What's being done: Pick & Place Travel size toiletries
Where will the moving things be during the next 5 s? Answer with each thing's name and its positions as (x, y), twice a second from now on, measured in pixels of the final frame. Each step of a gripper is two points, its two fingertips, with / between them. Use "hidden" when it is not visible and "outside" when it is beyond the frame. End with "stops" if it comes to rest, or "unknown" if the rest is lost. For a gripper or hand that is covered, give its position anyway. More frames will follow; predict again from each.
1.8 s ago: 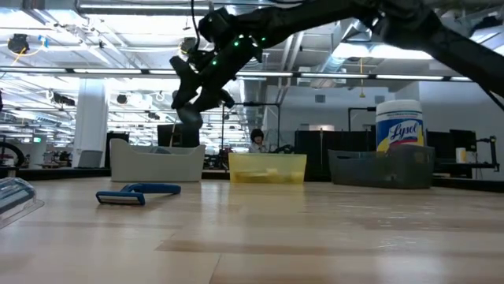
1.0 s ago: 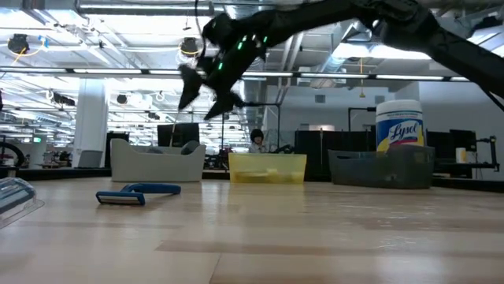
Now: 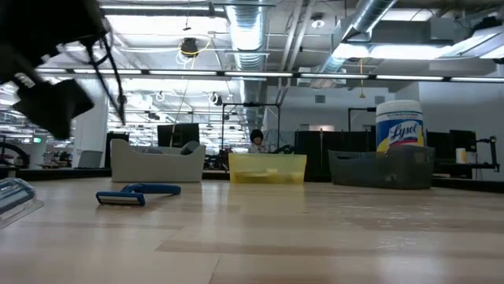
blue razor with clear cap: (13, 202) (12, 202) (15, 202) (42, 184) (109, 89) hidden hidden hidden hidden hidden hidden
robot's left gripper: (71, 126)/(14, 70) (28, 172)/outside (27, 227)/outside (33, 225)/(29, 226) (148, 74)/(148, 74) (206, 0)/outside outside outside outside stops

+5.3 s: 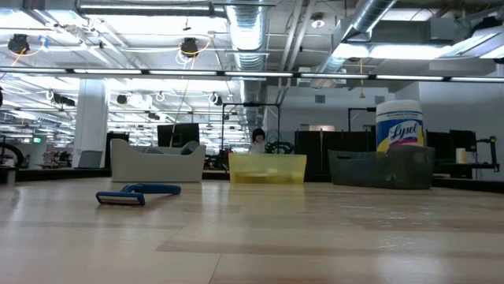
blue disposable razor: (138, 192) (138, 192) (138, 192) (138, 192) (137, 193) (131, 192) (117, 188) (159, 77) hidden hidden hidden
robot's left gripper: outside outside (204, 1)/outside (196, 42)/(201, 23) (169, 143)/(181, 129) (139, 206)/(153, 201) (126, 201)/(128, 201) (185, 95)/(186, 93) outside outside outside
robot's right gripper: outside (343, 54)/(344, 54) (385, 136)/(385, 136) (383, 144)/(391, 142) (379, 144)/(389, 141) (376, 143)/(387, 141) (375, 143)/(386, 141) (310, 93)/(321, 103) outside outside outside

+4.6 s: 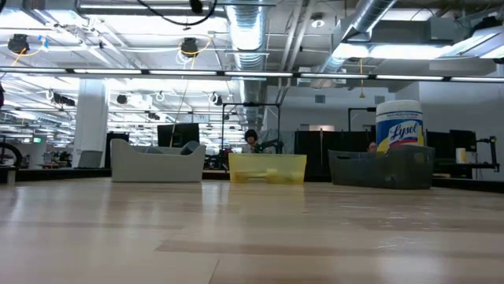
robot's left gripper: outside outside outside outside outside outside outside outside outside (121, 2)/(121, 2) (134, 52)/(134, 52)
robot's right gripper: outside outside outside outside (347, 110)/(347, 110) (366, 144)/(371, 144) (352, 56)/(360, 60) outside (384, 16)/(384, 16) (414, 5)/(414, 5) (389, 60)/(389, 60)

